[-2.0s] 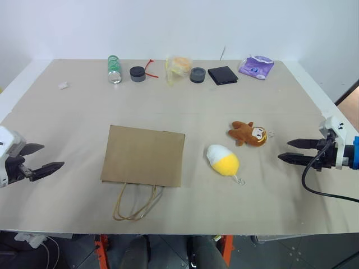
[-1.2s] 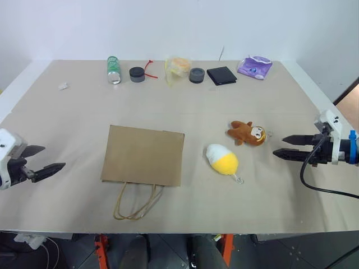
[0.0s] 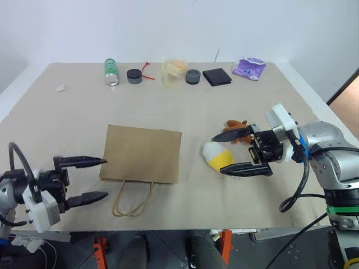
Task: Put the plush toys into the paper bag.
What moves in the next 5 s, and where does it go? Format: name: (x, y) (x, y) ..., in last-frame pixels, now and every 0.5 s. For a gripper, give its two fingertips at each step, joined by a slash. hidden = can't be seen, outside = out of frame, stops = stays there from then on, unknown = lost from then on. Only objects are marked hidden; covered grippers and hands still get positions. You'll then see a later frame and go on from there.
brown paper bag: (141, 155) (140, 155) (139, 155) (139, 155) (139, 154) (145, 144) (146, 142) (148, 143) (147, 141) (144, 138) (144, 137)
yellow and white plush toy: (219, 157) (217, 156) (216, 156) (216, 156) (216, 156) (213, 154) (213, 154) stops
brown monkey plush toy: (242, 132) (241, 132) (240, 131) (240, 131) (240, 131) (235, 130) (234, 130) stops
left gripper: (108, 194)/(107, 161) (108, 204)/(109, 177) (112, 205)/(113, 179) (121, 199)/(122, 179) (129, 185)/(130, 179) (141, 142)/(141, 139) (146, 131)/(145, 128) (143, 122)/(143, 122) (129, 96)/(132, 99) (124, 86)/(127, 88) (126, 94)/(129, 97)
right gripper: (211, 140)/(220, 170) (211, 141)/(217, 170) (211, 140)/(216, 169) (211, 139)/(215, 168) (210, 139)/(214, 169) (189, 145)/(188, 156) (170, 149)/(169, 154) (159, 141)/(156, 146) (164, 135)/(158, 141) (172, 136)/(164, 143) (192, 142)/(182, 151)

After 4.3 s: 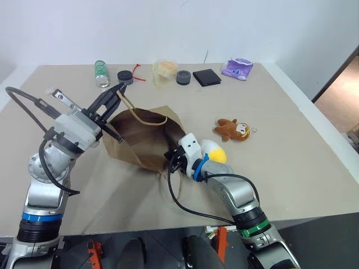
yellow and white plush toy: (211, 154) (211, 155) (210, 156) (209, 157) (191, 141) (156, 134) (151, 137) (153, 135) (154, 134) (152, 134) hidden
brown monkey plush toy: (232, 130) (232, 130) (232, 130) (232, 130) (232, 130) (232, 130) (234, 130) (233, 130) (234, 130) (228, 123) (190, 129)
left gripper: (123, 82)/(126, 85) (125, 91)/(128, 93) (127, 99)/(130, 102) (129, 105)/(131, 108) (129, 103)/(132, 106) (132, 103)/(135, 106) (133, 104)/(136, 106) (132, 101)/(134, 104) (131, 99)/(133, 102) stops
right gripper: (164, 133)/(157, 140) (184, 140)/(175, 148) (204, 146)/(193, 156) (218, 151)/(207, 160) (198, 137)/(191, 142) (163, 131)/(156, 136) (155, 129)/(148, 137) (193, 123)/(182, 132) (224, 123)/(218, 128) (227, 114)/(222, 117) (190, 118)/(186, 121)

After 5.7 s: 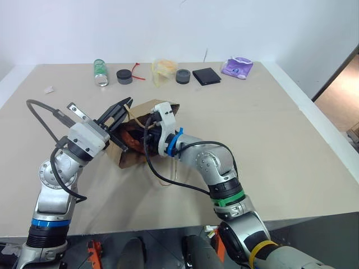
brown paper bag: (143, 133) (144, 134) (143, 135) (143, 134) (142, 132) (141, 131) (142, 134) (142, 134) (141, 132) (130, 119) (127, 126)
yellow and white plush toy: hidden (153, 137) (150, 137) (149, 136) (147, 134) (147, 133) (149, 136) (149, 136) (148, 134) (148, 118) (141, 123)
brown monkey plush toy: (135, 140) (138, 145) (134, 147) (132, 146) (130, 143) (130, 141) (131, 145) (131, 145) (130, 142) (133, 128) (122, 135)
left gripper: (131, 97)/(133, 100) (131, 98)/(133, 101) (131, 99)/(133, 101) (130, 99)/(132, 102) (130, 99)/(132, 102) (130, 99)/(132, 102) (130, 99)/(132, 101) (131, 98)/(133, 101) (131, 98)/(133, 101) (96, 71)/(100, 73) (93, 86)/(98, 88)
right gripper: (135, 128)/(130, 132) (158, 132)/(152, 148) (172, 157)/(169, 182) (167, 174)/(166, 191) (167, 175)/(167, 180) (169, 172)/(169, 177) (167, 169)/(167, 188) (164, 174)/(165, 184) (164, 175)/(165, 178) (182, 105)/(180, 109) (173, 110)/(172, 114)

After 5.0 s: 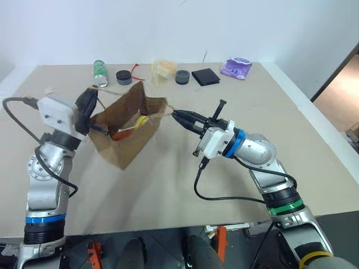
brown paper bag: (127, 126) (126, 126) (123, 126) (118, 124) (115, 123) (115, 123) (115, 124) (117, 123) stops
left gripper: (93, 86)/(98, 88) (85, 86)/(118, 100) (79, 122)/(106, 132) (82, 128)/(107, 139) (72, 126)/(100, 136) (70, 126)/(96, 136) (79, 126)/(102, 135) (85, 130)/(107, 141) (90, 131)/(112, 142) (95, 129)/(119, 137) (102, 130)/(119, 135)
right gripper: (173, 110)/(172, 114) (186, 87)/(167, 117) (144, 129)/(142, 133) (125, 130)/(123, 133) (120, 123)/(118, 126) (122, 121)/(121, 124) (123, 121)/(121, 124) (123, 122)/(122, 124) (122, 122)/(120, 125) (119, 124)/(118, 127) (117, 126)/(116, 129)

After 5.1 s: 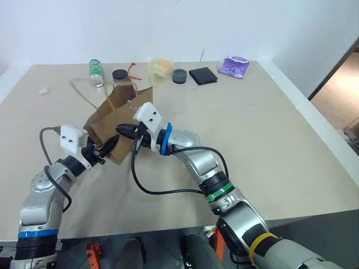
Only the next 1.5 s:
brown paper bag: (119, 123) (131, 133) (162, 171) (158, 165)
left gripper: (104, 131)/(119, 135) (119, 140)/(122, 141) (138, 171)/(140, 178) (131, 154)/(136, 179)
right gripper: (117, 126)/(116, 129) (138, 119)/(137, 122) (200, 126)/(200, 129) (200, 136)/(200, 140)

